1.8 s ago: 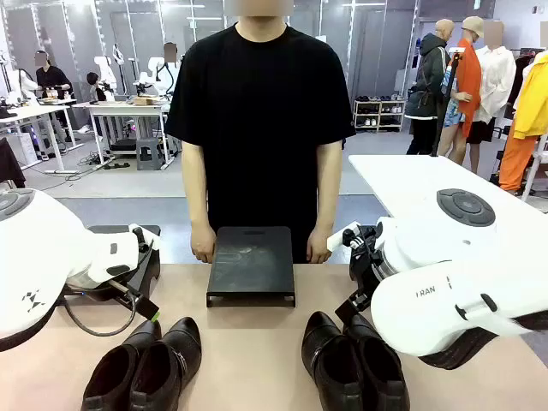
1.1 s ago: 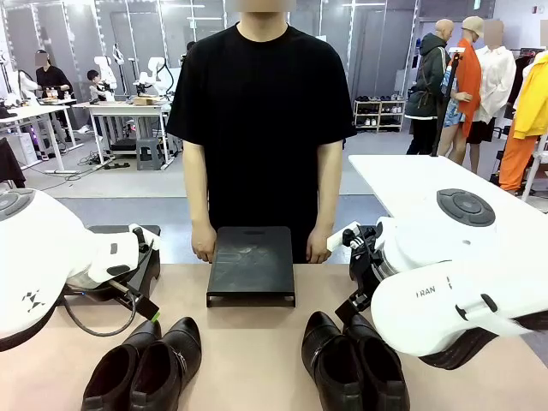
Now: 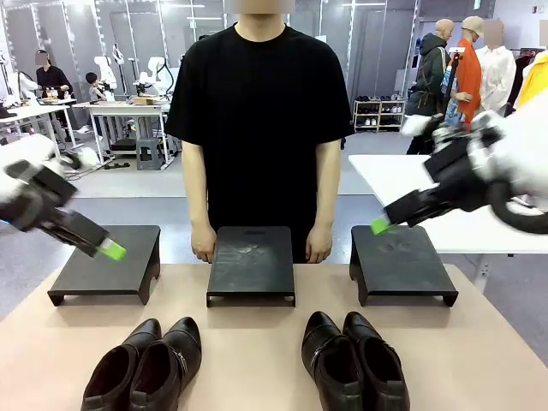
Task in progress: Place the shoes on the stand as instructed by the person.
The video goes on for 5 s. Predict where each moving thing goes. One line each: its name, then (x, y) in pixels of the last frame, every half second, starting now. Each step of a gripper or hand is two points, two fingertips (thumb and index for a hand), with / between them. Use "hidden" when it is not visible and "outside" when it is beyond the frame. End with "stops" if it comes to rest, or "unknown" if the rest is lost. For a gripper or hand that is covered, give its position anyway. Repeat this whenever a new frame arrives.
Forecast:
hand on the left: (214, 255)/(210, 261) (214, 256)/(209, 262) (213, 257)/(209, 263) (212, 260)/(207, 266) (208, 261)/(202, 268) (201, 261)/(195, 268) (193, 261)/(187, 268) (198, 261)/(192, 268) (212, 259)/(207, 265) (220, 257)/(215, 263) (219, 255)/(214, 261)
hand on the right: (307, 259)/(312, 263) (305, 259)/(310, 263) (304, 257)/(308, 261) (318, 229)/(325, 235) (340, 193)/(352, 200) (340, 195)/(356, 204) (341, 197)/(360, 208) (345, 198)/(365, 210) stops
robot's left gripper: (117, 256)/(98, 252) outside outside outside outside stops
robot's right gripper: (408, 223)/(378, 226) outside/(541, 203) outside outside outside outside outside outside outside/(545, 240) (503, 298)/(450, 280) (450, 313)/(397, 302)

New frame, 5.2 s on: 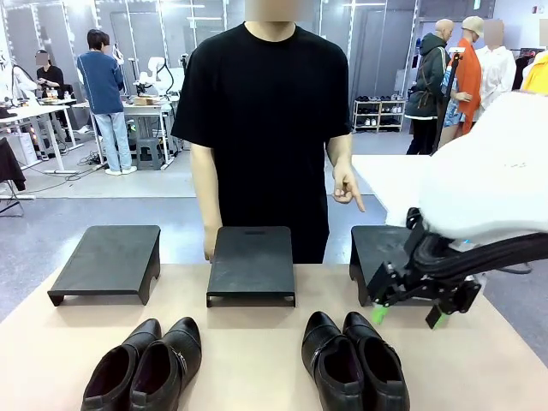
black leather shoe: (332, 365) (332, 365) (332, 365) (332, 365) (332, 365) (332, 365) (354, 328) (376, 292) (394, 264) (407, 249) (414, 243)
black leather shoe: (378, 365) (378, 365) (378, 365) (378, 365) (378, 365) (378, 365) (401, 329) (424, 294) (443, 266) (453, 251) (460, 245)
hand on the right: (345, 196)/(363, 212) (341, 191)/(359, 207) (337, 185)/(355, 202) (338, 183)/(358, 199) (338, 183)/(358, 199) (336, 183)/(355, 200) (334, 183)/(354, 200) (333, 182)/(353, 199) (332, 181)/(352, 198) stops
robot's right gripper: (431, 323)/(380, 316) (410, 344)/(360, 342) (401, 359)/(351, 361) (389, 371)/(342, 374) (365, 382)/(354, 383) (363, 382)/(354, 382) (361, 375)/(357, 375) (386, 317)/(382, 317) (438, 258)/(434, 258) (446, 244)/(443, 244) (446, 248)/(442, 248)

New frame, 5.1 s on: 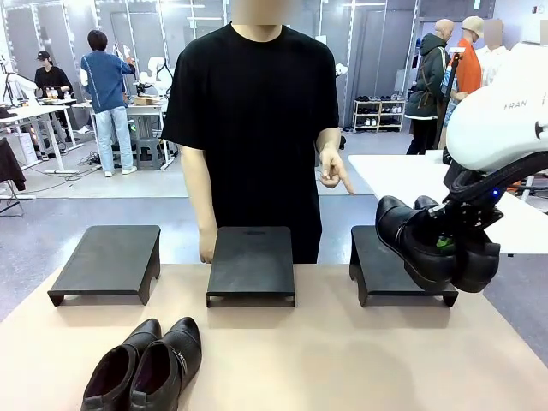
black leather shoe: (414, 245) (414, 240) (405, 233) (396, 237) (389, 240) (385, 244) stops
black leather shoe: (461, 246) (457, 242) (443, 234) (431, 238) (423, 241) (419, 246) stops
hand on the left: (214, 257)/(210, 263) (214, 257)/(209, 263) (214, 256)/(209, 262) (214, 256)/(209, 262) (214, 256)/(210, 262) (216, 256)/(210, 262) (219, 256)/(213, 263) (226, 255)/(220, 262) (237, 254)/(233, 262) (241, 254)/(236, 262) (244, 254)/(240, 261)
hand on the right: (331, 178)/(353, 193) (330, 176)/(353, 191) (330, 175)/(355, 189) (333, 176)/(358, 190) (335, 177)/(360, 192) (336, 178)/(361, 193) (336, 179)/(355, 192) (336, 189)/(344, 196) (354, 229)/(359, 241) (355, 239)/(360, 249) (356, 249)/(361, 258)
robot's right gripper: (446, 248)/(442, 248) (444, 243)/(441, 243) (431, 239)/(428, 239) (420, 245)/(417, 245) (412, 247)/(409, 247) (409, 251)/(404, 252) (424, 245)/(390, 246) (427, 242)/(392, 243) (428, 243)/(393, 244) (428, 243)/(393, 244) (432, 226)/(396, 218)

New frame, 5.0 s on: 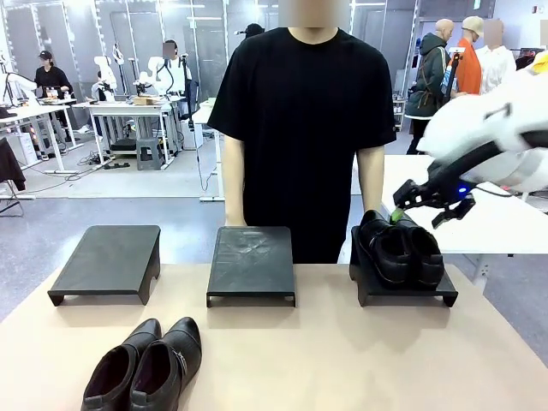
hand on the left: (244, 254)/(240, 261) (228, 251)/(223, 258) (217, 251)/(212, 257) (192, 226)/(186, 227) (154, 183)/(146, 178) (116, 141)/(105, 129) (140, 203)/(123, 218) (145, 203)/(128, 219) (154, 196)/(136, 213) (161, 190)/(140, 205) (158, 190)/(138, 206)
hand on the right: (356, 249)/(361, 258) (337, 258)/(343, 262) (323, 259)/(329, 263) (312, 259)/(318, 263) (305, 259)/(310, 263) (297, 259)/(302, 264) (293, 252)/(297, 258) (293, 254)/(298, 260) (305, 253)/(310, 259) (325, 250)/(330, 255) (321, 251)/(326, 257)
robot's left gripper: outside outside outside outside outside outside outside outside outside outside (64, 304)/(35, 302)
robot's right gripper: (432, 226)/(396, 218) (491, 254)/(464, 229) outside outside outside stops

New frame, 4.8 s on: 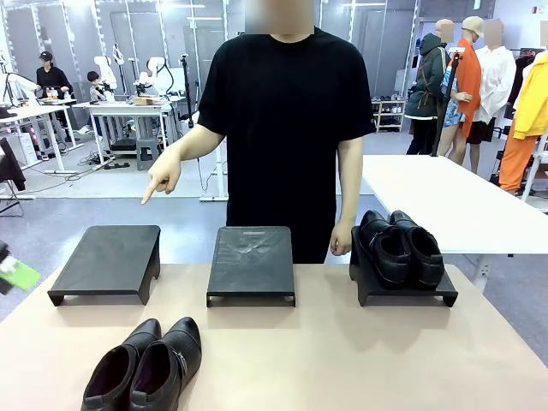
black leather shoe: (119, 369) (119, 369) (119, 369) (119, 369) (119, 369) (119, 369) (119, 369) (119, 369) (119, 369) (116, 364) (113, 340)
black leather shoe: (165, 368) (165, 368) (165, 368) (165, 368) (165, 368) (165, 368) (165, 368) (165, 368) (165, 368) (164, 360) (163, 334)
hand on the left: (163, 188)/(142, 204) (151, 192)/(132, 209) stops
hand on the right: (331, 249)/(337, 255) (304, 253)/(309, 259) (299, 256)/(304, 262) (300, 257)/(305, 262) (303, 255)/(308, 260) stops
robot's left gripper: (35, 288)/(16, 289) (99, 314)/(58, 312) (128, 334)/(83, 334) (143, 355)/(97, 356) (144, 355)/(98, 357) (151, 366)/(104, 371) (165, 379)/(116, 385) (150, 394)/(131, 396) (140, 397)/(138, 397) (138, 387)/(134, 388) (140, 335)/(136, 335)

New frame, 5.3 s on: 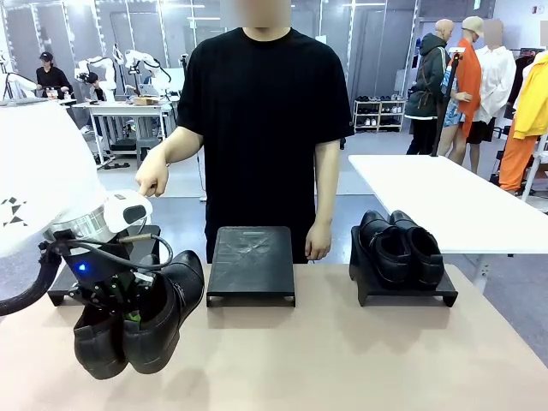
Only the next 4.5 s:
black leather shoe: (112, 319) (103, 301) (85, 265) (69, 227) (74, 228) (77, 232) (83, 240) (86, 248) stops
black leather shoe: (163, 312) (154, 295) (134, 259) (113, 221) (112, 224) (112, 229) (116, 237) (119, 245) stops
hand on the left: (152, 193)/(134, 211) (153, 192)/(135, 210) (155, 190)/(138, 208) (160, 189)/(143, 207) (163, 189)/(145, 207) (166, 186)/(147, 202) (169, 179)/(150, 195) (167, 180)/(147, 196) (196, 212)/(186, 222) (211, 240)/(206, 244)
robot's left gripper: (137, 324)/(133, 324) (136, 330)/(132, 330) (100, 256)/(96, 256) (89, 232)/(85, 232) (86, 234)/(83, 234) (90, 239)/(87, 239) (95, 245)/(92, 245) (105, 254)/(87, 253) (108, 250)/(85, 249) (110, 244)/(77, 243)

